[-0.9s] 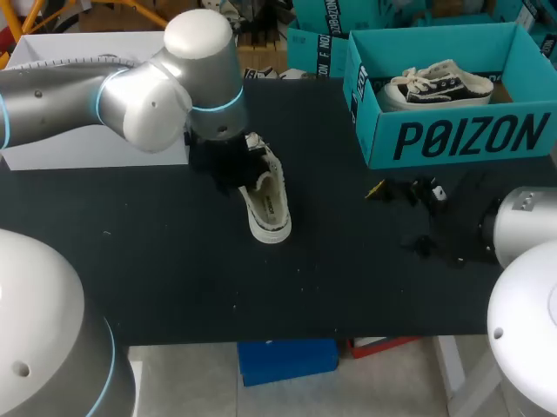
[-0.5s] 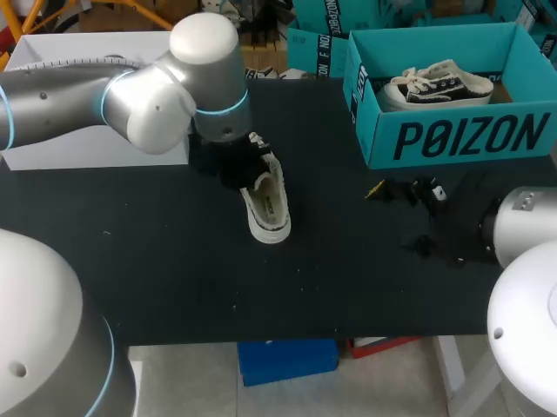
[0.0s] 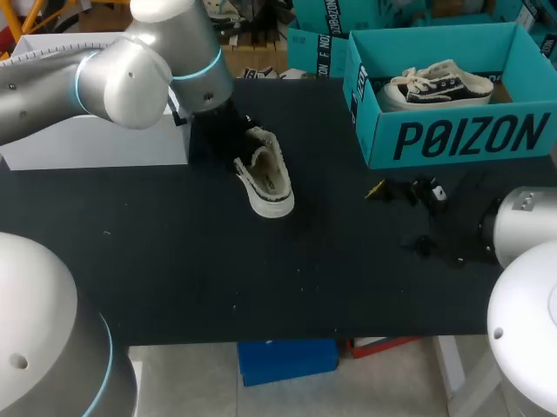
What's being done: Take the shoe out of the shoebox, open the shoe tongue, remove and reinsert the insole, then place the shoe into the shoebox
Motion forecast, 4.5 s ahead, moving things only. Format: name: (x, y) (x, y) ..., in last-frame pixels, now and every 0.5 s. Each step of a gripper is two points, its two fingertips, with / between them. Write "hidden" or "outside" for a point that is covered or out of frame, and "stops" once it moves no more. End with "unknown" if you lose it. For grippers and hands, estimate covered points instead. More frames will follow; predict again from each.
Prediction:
black and white canvas sneaker: (256, 165) (252, 120) (186, 93) (120, 67) (78, 69) (85, 80) (94, 98) (97, 110) (99, 119) (101, 128)
robot's left gripper: (246, 167)/(244, 168) (245, 124)/(243, 125) (212, 71)/(212, 73) (122, 63)/(122, 64) (73, 81)/(73, 82) (86, 90)/(86, 91) (95, 110)/(95, 111) (99, 123)/(99, 124) (101, 125)/(100, 129) (102, 116)/(101, 121)

